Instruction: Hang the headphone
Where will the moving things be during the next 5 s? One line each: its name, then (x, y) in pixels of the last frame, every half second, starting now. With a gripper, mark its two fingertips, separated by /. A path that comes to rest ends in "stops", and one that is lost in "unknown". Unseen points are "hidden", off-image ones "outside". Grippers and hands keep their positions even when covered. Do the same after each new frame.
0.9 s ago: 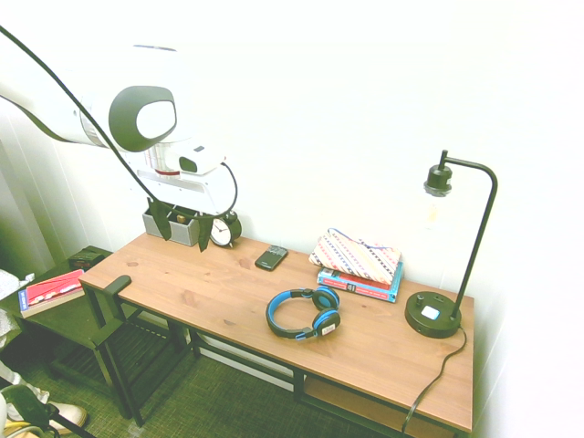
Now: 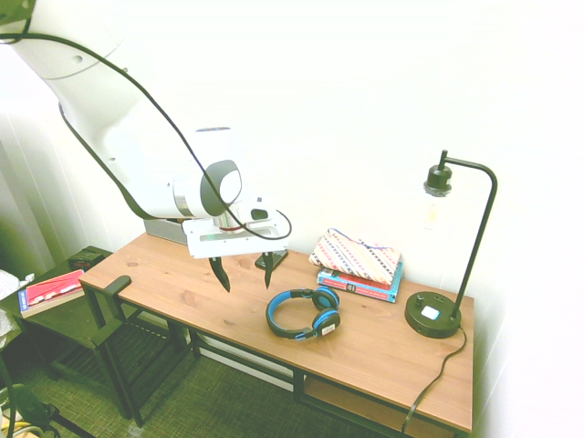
blue and black headphones: (305, 313) (305, 313) (305, 313) (305, 313) (296, 303) (280, 284) (213, 265) (136, 295) (99, 331) (97, 344) (104, 348)
gripper: (268, 285)/(232, 288) (286, 309)/(251, 310) (284, 311)/(251, 312) (282, 313)/(259, 313) (278, 318)/(268, 318) (268, 298)/(266, 298) (177, 246)/(176, 246) (108, 276)/(108, 276) (76, 310)/(75, 309) (75, 326)/(75, 326) (83, 332)/(82, 331)

